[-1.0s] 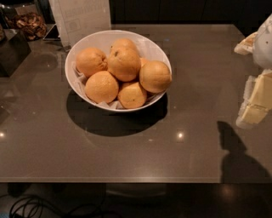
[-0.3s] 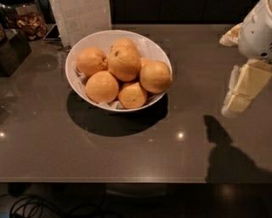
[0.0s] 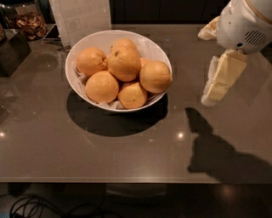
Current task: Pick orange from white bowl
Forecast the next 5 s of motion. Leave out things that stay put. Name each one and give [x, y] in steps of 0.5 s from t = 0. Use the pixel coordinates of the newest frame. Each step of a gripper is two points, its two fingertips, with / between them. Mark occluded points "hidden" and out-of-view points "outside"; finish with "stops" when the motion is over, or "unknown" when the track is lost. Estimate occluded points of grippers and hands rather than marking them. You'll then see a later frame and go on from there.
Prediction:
white robot gripper: [206, 103]/[199, 36] [194, 100]/[186, 36] [180, 100]/[172, 41] [169, 101]/[161, 48] [161, 98]/[155, 53] [153, 94]/[148, 58] [149, 91]/[146, 60] [149, 88]/[145, 60] [148, 87]/[145, 60] [147, 89]/[144, 62] [149, 99]/[144, 65]

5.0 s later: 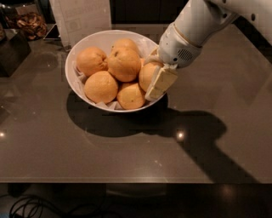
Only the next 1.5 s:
white robot gripper: [149, 99]/[144, 65] [150, 100]/[144, 66] [148, 94]/[144, 66] [150, 91]/[147, 61]

